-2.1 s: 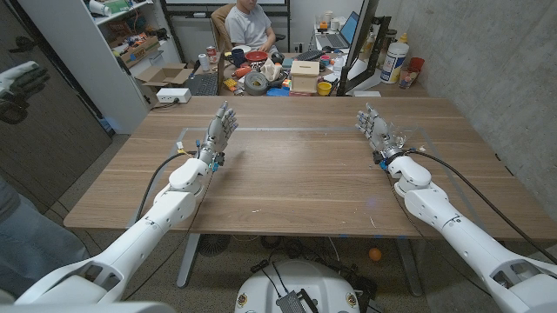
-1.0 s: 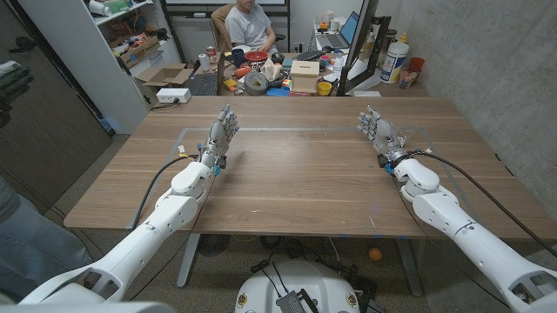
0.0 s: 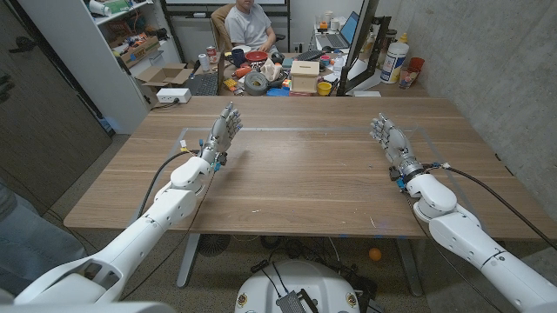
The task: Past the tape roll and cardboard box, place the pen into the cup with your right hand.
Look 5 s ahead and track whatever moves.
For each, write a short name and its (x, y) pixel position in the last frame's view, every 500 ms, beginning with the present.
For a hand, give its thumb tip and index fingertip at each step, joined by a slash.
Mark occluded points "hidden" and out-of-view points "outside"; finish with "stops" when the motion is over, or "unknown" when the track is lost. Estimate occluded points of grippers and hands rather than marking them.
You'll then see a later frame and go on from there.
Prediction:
left robot hand: (231, 103)/(238, 110) (234, 100)/(239, 108) (237, 99)/(243, 107) (240, 99)/(246, 107) (243, 98)/(248, 106) (245, 96)/(250, 104) (247, 95)/(252, 103) (248, 94)/(253, 102) stops
right robot hand: (380, 114)/(373, 119) (386, 120)/(380, 125) (394, 130)/(389, 133) (400, 142)/(398, 142) (407, 151)/(411, 148) (414, 159)/(423, 153) (418, 166)/(429, 157) (416, 173)/(426, 161) (411, 180)/(420, 166) (410, 187)/(418, 172) (411, 194)/(418, 179)
black-gloved human hand: (2, 73)/(10, 77) (1, 84)/(9, 90) (0, 94)/(7, 100) (0, 99)/(6, 105) outside outside outside outside outside outside outside

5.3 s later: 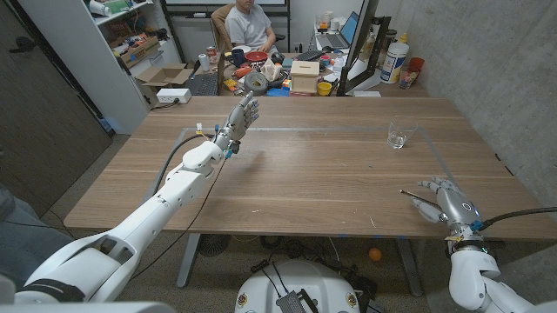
black pen: (425, 200) (425, 200) (425, 200) (425, 200) (425, 200) (426, 197) (427, 197) (428, 195) (429, 193) (431, 187) (433, 177)
right robot hand: (412, 198)/(419, 183) (414, 201)/(419, 187) (415, 203)/(419, 190) (417, 205)/(419, 194) (419, 203)/(419, 197) (421, 197)/(421, 193) (422, 195)/(421, 191) (423, 193)/(422, 190) (424, 192)/(424, 188) (427, 185)/(425, 182) (429, 176)/(428, 173)
black-gloved human hand: outside (4, 152)/(13, 155) (7, 155)/(17, 157) (11, 161)/(23, 161) (13, 165)/(34, 163) (17, 161)/(37, 157) (17, 159)/(37, 156) (15, 153)/(30, 151) (13, 147)/(24, 146) (8, 135)/(17, 134) (6, 125)/(15, 124)

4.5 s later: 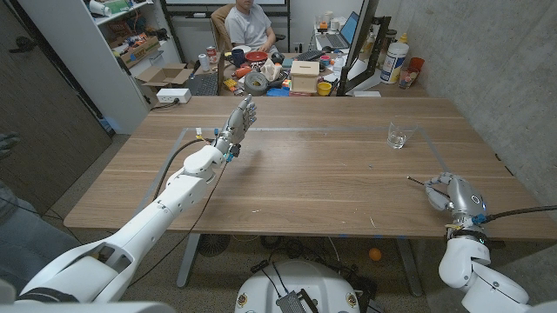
black pen: (431, 188) (433, 178) (434, 167) (435, 157) (436, 149) (435, 141) (430, 131) (424, 122) (419, 117) (418, 114) (419, 112)
left robot hand: (251, 95)/(254, 103) (250, 95)/(253, 103) (249, 94)/(252, 103) (249, 94)/(252, 103) (248, 95)/(252, 103) (247, 95)/(250, 103) (244, 95)/(248, 103) (242, 95)/(247, 103) (241, 96)/(245, 104) stops
right robot hand: (426, 186)/(425, 183) (429, 177)/(428, 173) (432, 167)/(430, 163) (433, 158)/(431, 154) (434, 150)/(432, 146) (432, 141)/(431, 137) (429, 131)/(428, 128) (424, 123)/(423, 119) (419, 118)/(418, 114) (418, 116)/(418, 112) (420, 114)/(419, 110)
black-gloved human hand: (8, 136)/(17, 135) (6, 125)/(16, 124) (7, 114)/(15, 113) (10, 104)/(20, 103) (13, 96)/(23, 95) (19, 90)/(28, 85) (27, 93)/(35, 76) (34, 93)/(43, 70) (43, 91)/(50, 68) (53, 92)/(59, 67) (62, 93)/(68, 68)

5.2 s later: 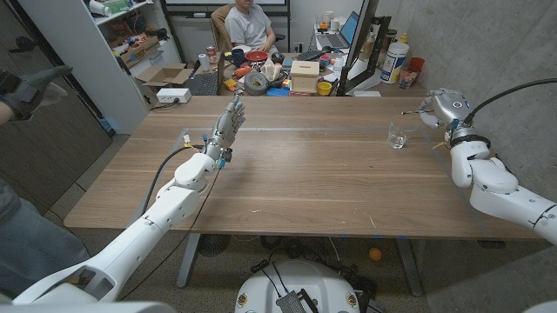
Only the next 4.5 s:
black pen: (419, 111) (419, 112) (418, 113) (416, 116) (416, 119) (412, 120) (401, 123) stops
right robot hand: (420, 113)/(419, 109) (420, 113)/(419, 109) (418, 115)/(416, 111) (417, 117)/(414, 113) (417, 120)/(414, 114) (416, 120)/(411, 112) (413, 117)/(406, 106) (405, 112)/(407, 99) (398, 103)/(402, 93) (394, 97)/(399, 89)
black-gloved human hand: (66, 94)/(72, 69) (72, 97)/(77, 71) (76, 100)/(82, 74) (84, 105)/(89, 78) (86, 106)/(91, 79) (84, 98)/(87, 74) (79, 90)/(83, 71) (46, 73)/(52, 62) (28, 60)/(32, 51) (17, 52)/(19, 45)

